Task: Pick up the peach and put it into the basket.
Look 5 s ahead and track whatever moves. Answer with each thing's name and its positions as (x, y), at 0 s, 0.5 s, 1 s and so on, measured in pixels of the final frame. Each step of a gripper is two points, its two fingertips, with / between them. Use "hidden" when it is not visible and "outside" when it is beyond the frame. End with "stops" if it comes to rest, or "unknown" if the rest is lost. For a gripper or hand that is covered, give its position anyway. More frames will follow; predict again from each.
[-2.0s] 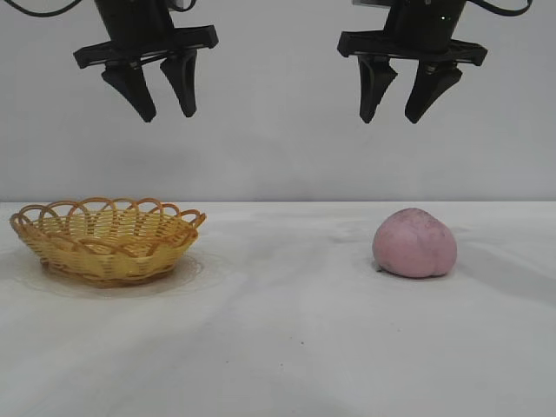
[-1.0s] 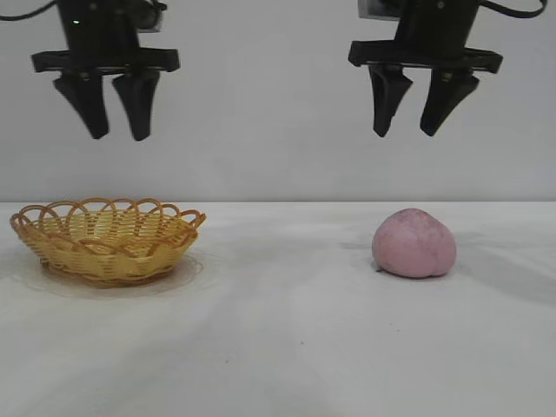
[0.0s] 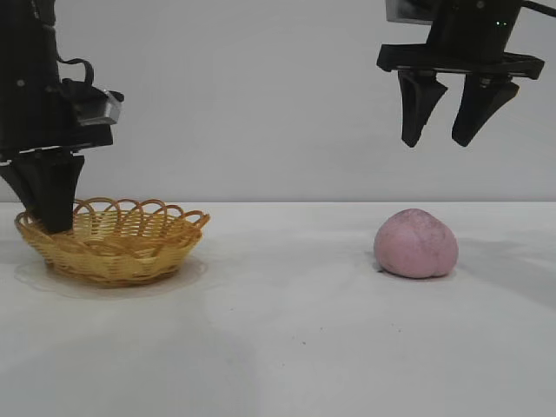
yellow wicker basket: (113, 242) (194, 219) (216, 244) (226, 259) stops
pink peach: (414, 244) (414, 244) (414, 244) (414, 244) (414, 244) (414, 244) (414, 244) (414, 244) (414, 244) (414, 244) (402, 229)
robot's left gripper: (53, 236)/(58, 236) (122, 230)/(122, 230) (114, 255)/(114, 255) (122, 260)/(147, 245) (69, 230)/(93, 216) outside outside outside stops
robot's right gripper: (410, 149)/(442, 150) (411, 150)/(443, 150) (409, 149)/(441, 150) (409, 149)/(441, 150) (409, 149)/(441, 150) (408, 149)/(440, 149) (408, 155)/(440, 155) (395, 149)/(427, 151) (395, 169)/(428, 171) (405, 190)/(441, 196) (392, 232)/(397, 233)

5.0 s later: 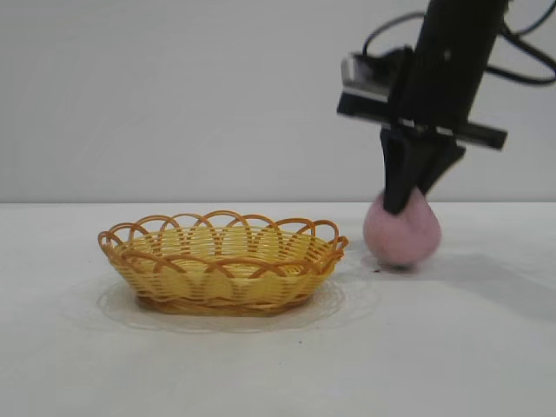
pink peach: (401, 228) (332, 235) (263, 242) (237, 246) stops
robot's right gripper: (391, 221)/(391, 221) (272, 132)/(272, 132) (235, 238)/(239, 239) (201, 133)/(236, 142) (438, 141)/(468, 142) (520, 130)/(553, 130) outside outside stops

